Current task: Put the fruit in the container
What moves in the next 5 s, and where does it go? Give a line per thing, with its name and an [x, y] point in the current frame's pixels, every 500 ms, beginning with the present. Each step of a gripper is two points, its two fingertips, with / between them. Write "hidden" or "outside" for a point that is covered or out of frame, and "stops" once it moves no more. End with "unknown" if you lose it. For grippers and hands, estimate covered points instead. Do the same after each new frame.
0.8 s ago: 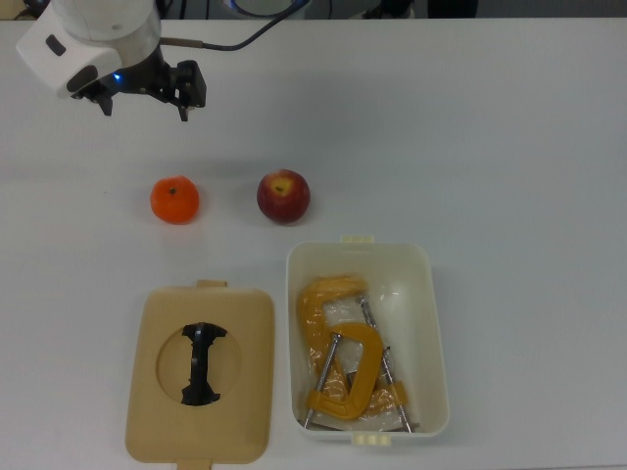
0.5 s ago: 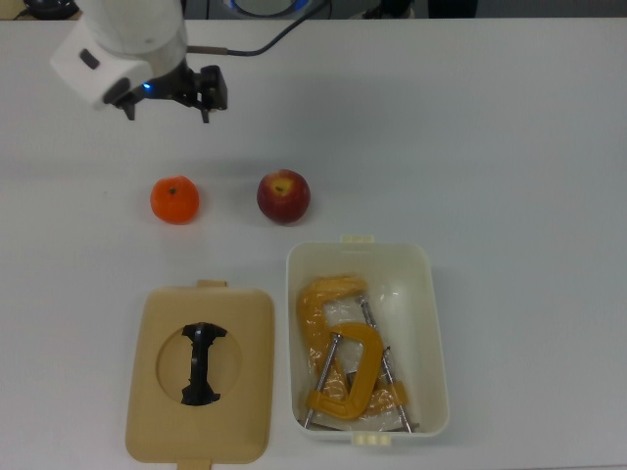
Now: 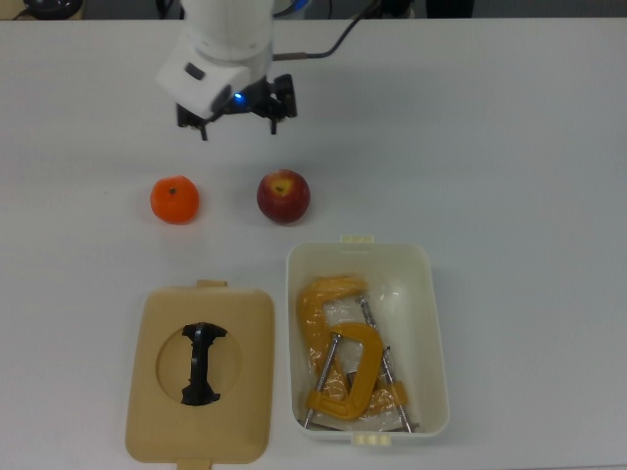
red apple: [283, 196] [283, 196] [285, 197] [287, 201] [292, 208] [309, 240] [323, 295] stops
gripper: [207, 136]/[269, 130] [245, 168]/[302, 158] [259, 199]/[312, 188] [260, 206]/[309, 195] [259, 208]/[318, 198] [278, 243]/[344, 234] [296, 261]/[365, 254] [236, 159]/[305, 158] [169, 132]/[239, 133] [161, 133]/[230, 136] [161, 131]/[229, 133]

